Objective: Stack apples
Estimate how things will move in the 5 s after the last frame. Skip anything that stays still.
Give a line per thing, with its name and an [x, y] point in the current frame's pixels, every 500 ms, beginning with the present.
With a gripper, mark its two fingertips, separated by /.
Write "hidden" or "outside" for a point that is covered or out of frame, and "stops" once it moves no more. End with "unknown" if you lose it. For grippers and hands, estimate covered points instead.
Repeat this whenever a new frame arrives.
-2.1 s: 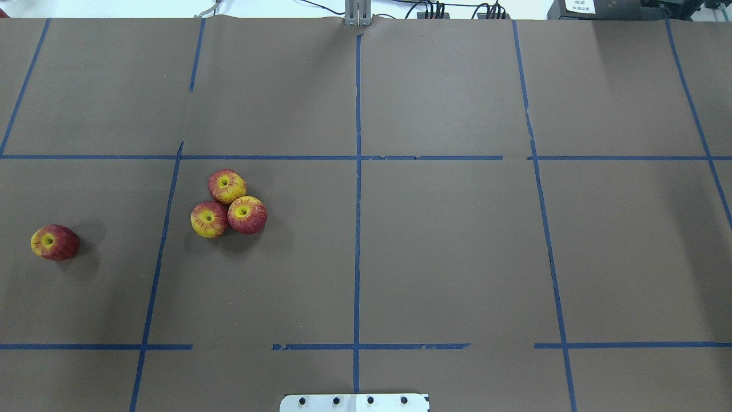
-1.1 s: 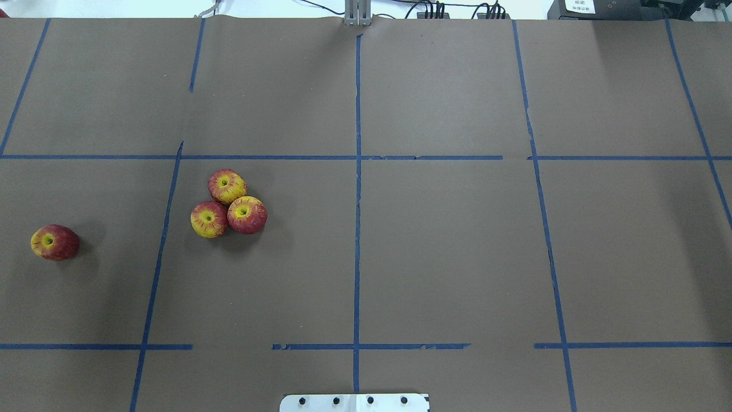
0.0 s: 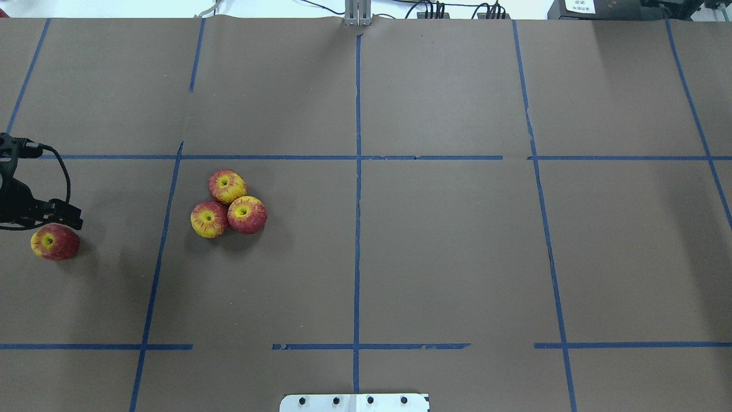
red-yellow apple: [55, 243] [55, 243] [55, 243] [55, 243] [69, 236] [111, 215] [154, 204] [198, 199] [214, 195] stops
robot's left gripper: [33, 222]/[77, 224] [29, 231]/[73, 234] [33, 240]/[77, 243] [34, 243]/[74, 246] [44, 241]/[78, 243] [91, 222]/[123, 222] [180, 200]/[213, 193] [201, 205]/[233, 199] [200, 199]/[232, 193] [202, 198]/[235, 193] [206, 204]/[238, 199]

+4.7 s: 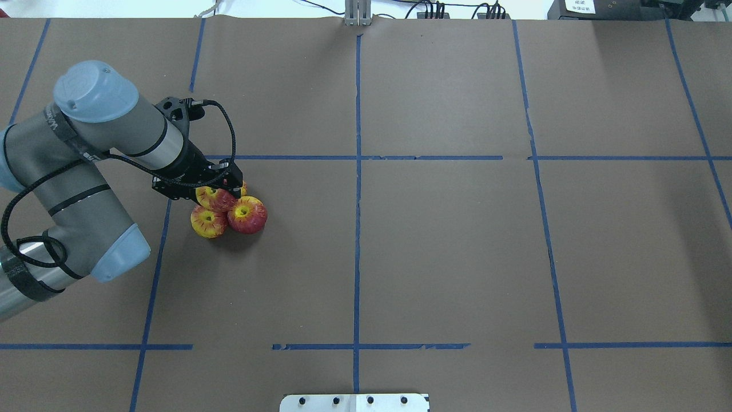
robot's left gripper: [204, 200]/[236, 195] [207, 205]/[239, 200] [206, 207]/[238, 202] [197, 207]/[239, 200] [193, 197]/[235, 190] [138, 143]/[185, 138] [3, 128]/[55, 136] outside outside outside outside

